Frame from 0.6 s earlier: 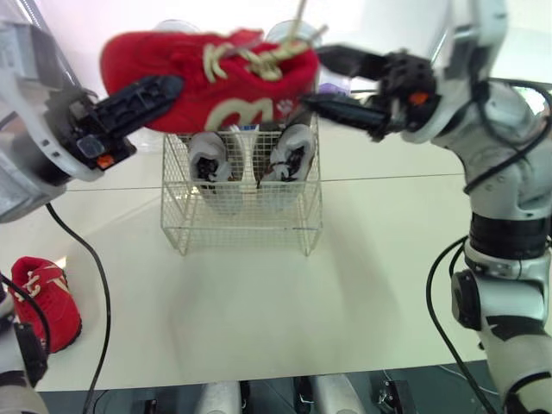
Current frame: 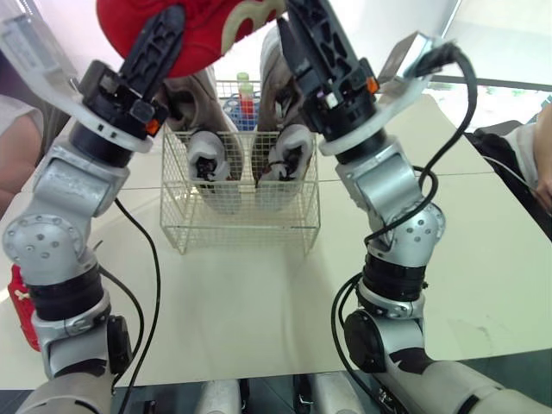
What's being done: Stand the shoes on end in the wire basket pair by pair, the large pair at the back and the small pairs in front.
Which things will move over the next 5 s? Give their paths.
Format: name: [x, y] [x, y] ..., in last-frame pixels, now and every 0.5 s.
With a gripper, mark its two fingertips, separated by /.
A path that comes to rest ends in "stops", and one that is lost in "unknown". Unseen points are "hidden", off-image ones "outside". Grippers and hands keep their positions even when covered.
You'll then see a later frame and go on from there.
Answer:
small red shoe: [195, 21] [254, 51] [314, 81] [309, 153] [287, 191] [273, 204] stops
small red shoe: [43, 306] [43, 306] [43, 306] [43, 306] [43, 306] [43, 306] [43, 306] [43, 306] [42, 306] [37, 307] [21, 255]
left gripper: [166, 17]/[179, 7] [190, 98]/[208, 105] [214, 179]/[237, 204] [203, 207]/[223, 233] [194, 205]/[214, 230] [166, 200]/[190, 221] [89, 189]/[122, 207] outside [9, 299]/[18, 308] [20, 301]/[29, 307] outside
right gripper: [278, 17]/[289, 0] [311, 35]/[320, 30] [345, 53]/[351, 60] [324, 114]/[324, 137] [301, 147]/[302, 185] [308, 148]/[312, 191] [328, 147]/[344, 199] [299, 252]/[343, 314] [300, 257]/[343, 316] [297, 253]/[335, 311] [303, 233]/[334, 286]

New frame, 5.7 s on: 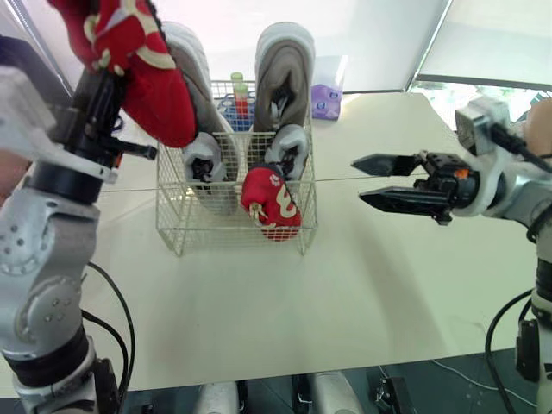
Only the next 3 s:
small red shoe: [131, 55] [156, 113] [181, 170] [182, 173] [186, 185] [191, 200] [191, 200]
left gripper: [104, 59]/[115, 62] [133, 119]/[143, 123] [161, 179]/[172, 184] [161, 180]/[170, 185] [159, 189]/[176, 200] [157, 200]/[185, 217] [142, 243]/[175, 252]
right gripper: [351, 164]/[358, 196] [346, 179]/[350, 206] [341, 193]/[342, 216] [338, 194]/[340, 216] [338, 208]/[337, 234] [339, 226]/[336, 258] [334, 236]/[332, 267]

